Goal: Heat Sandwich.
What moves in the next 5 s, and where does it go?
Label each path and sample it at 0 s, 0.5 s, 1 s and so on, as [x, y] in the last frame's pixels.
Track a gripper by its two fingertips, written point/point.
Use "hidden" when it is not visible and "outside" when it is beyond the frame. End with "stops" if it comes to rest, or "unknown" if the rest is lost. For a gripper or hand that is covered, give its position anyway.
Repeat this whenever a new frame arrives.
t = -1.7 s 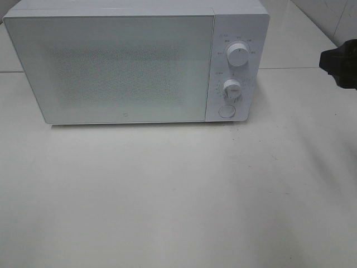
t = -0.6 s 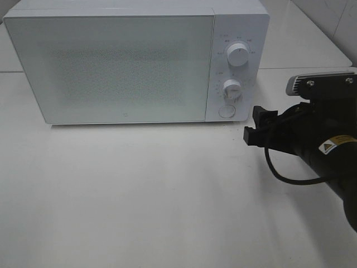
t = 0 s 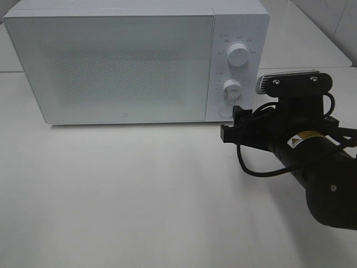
white microwave door: [115, 68] [115, 68] [115, 68] [115, 68] [115, 68] [115, 68] [115, 68] [115, 68] [113, 77] [106, 93] [72, 124]
black robot gripper: [234, 111]/[238, 107] [240, 108]/[241, 104] [251, 105]/[250, 101] [250, 119]/[250, 115] [248, 126]/[248, 121] [241, 122]/[241, 118] [234, 118]/[234, 114] [226, 114]/[226, 110] stops

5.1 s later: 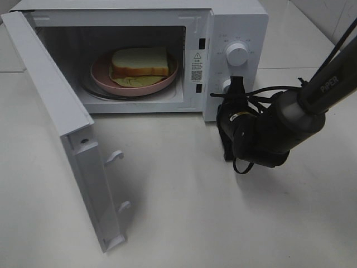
white microwave door: [68, 128] [59, 133] stops
black robot gripper: [224, 113]/[224, 109] [226, 112]/[226, 108] [228, 113]/[228, 109] [227, 125]/[226, 121] [225, 145]/[223, 141] [230, 151]/[226, 147] [249, 161]/[233, 150] [251, 157]/[241, 146] [252, 163]/[247, 155] [254, 170]/[251, 165] [225, 136]/[222, 132]

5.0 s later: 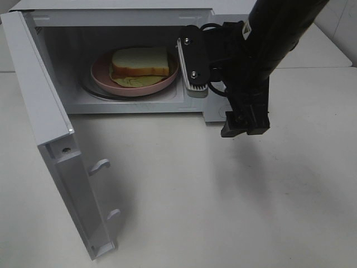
pink plate: [134, 73] [134, 73] [134, 73] [134, 73] [134, 73] [135, 74] [135, 74] [137, 72] [136, 77] [133, 86] [136, 92]
sandwich: [139, 66] [139, 66] [139, 66] [139, 66] [139, 66] [140, 67] [140, 68] [142, 66] [141, 71] [138, 80] [141, 87]
black robot gripper: [225, 136]/[222, 132] [195, 121]/[193, 112] [170, 113]/[170, 99] [156, 102]/[156, 89] [145, 97]/[145, 85] [144, 94]/[144, 88] [144, 94]/[144, 89] [146, 92]/[146, 87] [152, 95]/[152, 91] [158, 104]/[158, 99] [167, 110]/[166, 105]

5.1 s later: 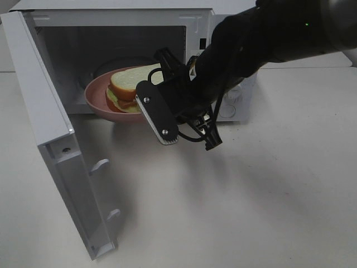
pink plate: [136, 93] [158, 105] [178, 107] [213, 120] [247, 134] [284, 132] [322, 123] [356, 121] [356, 123] [356, 114] hidden
sandwich: [141, 88] [164, 99] [185, 100] [220, 113] [256, 127] [293, 126] [330, 118] [356, 114] hidden hidden hidden
black robot gripper: [168, 112]/[167, 107] [194, 126]/[192, 121] [215, 131]/[213, 126] [251, 156]/[245, 146] [288, 181]/[278, 167] [317, 179]/[310, 164] [346, 164]/[342, 154] [356, 158]/[356, 150] [356, 152]/[356, 145] [356, 139]/[356, 133] [354, 137]/[356, 131]

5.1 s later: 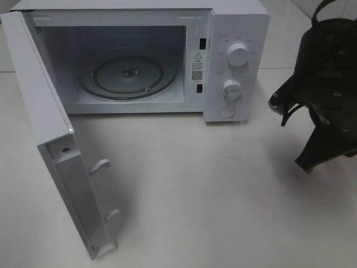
black robot gripper: [354, 137]/[356, 131] [355, 146]/[356, 141] [351, 162]/[355, 156] [345, 176]/[351, 170] [339, 184]/[348, 175] [331, 189]/[352, 174] [318, 173]/[353, 152] [308, 152]/[339, 144] [338, 149]/[356, 142] outside outside

